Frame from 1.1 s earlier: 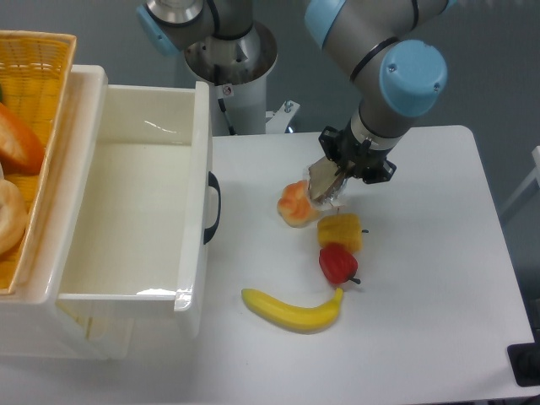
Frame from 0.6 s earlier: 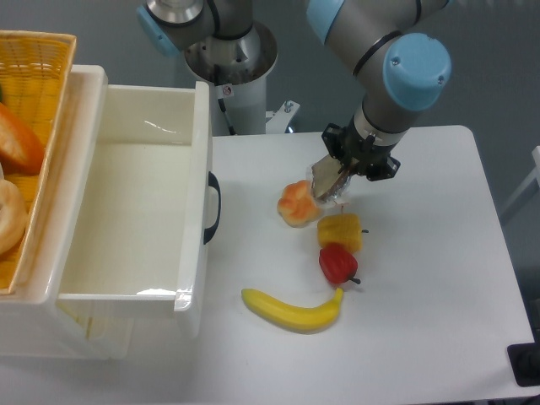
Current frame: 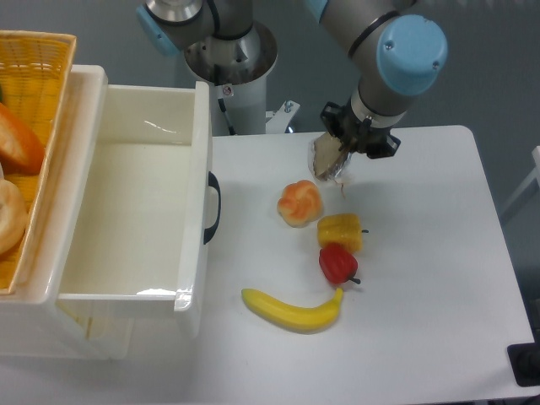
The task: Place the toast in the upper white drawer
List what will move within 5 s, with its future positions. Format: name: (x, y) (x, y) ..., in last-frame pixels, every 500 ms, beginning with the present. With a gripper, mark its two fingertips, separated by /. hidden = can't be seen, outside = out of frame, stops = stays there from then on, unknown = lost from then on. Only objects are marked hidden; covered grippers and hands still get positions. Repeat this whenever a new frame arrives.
toast slice in clear wrap: (328, 157) (303, 120) (270, 83) (247, 72) (224, 68) (202, 74) (195, 81) (188, 94) (179, 109) (169, 123) (156, 140)
gripper: (358, 154)/(349, 148) (334, 117)/(324, 112) (293, 74)/(283, 68) (268, 65)/(257, 59) (249, 65)/(238, 58) (228, 72)/(217, 65) (223, 78)/(212, 71) (219, 88)/(208, 81) (210, 105)/(198, 98) (198, 117)/(185, 109) (182, 139)/(170, 132)

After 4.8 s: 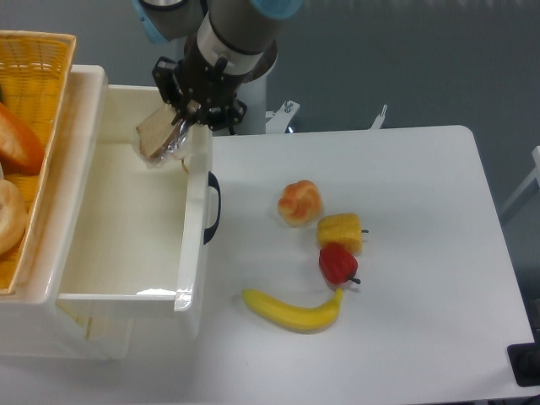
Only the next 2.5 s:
toast slice in clear wrap: (161, 133) (149, 148) (147, 160) (160, 194) (164, 203) (164, 203)
gripper: (189, 131)/(176, 124) (176, 144)/(164, 137) (175, 154)/(160, 146) (188, 162)/(148, 142) (202, 162)/(149, 135) (263, 154)/(209, 129)

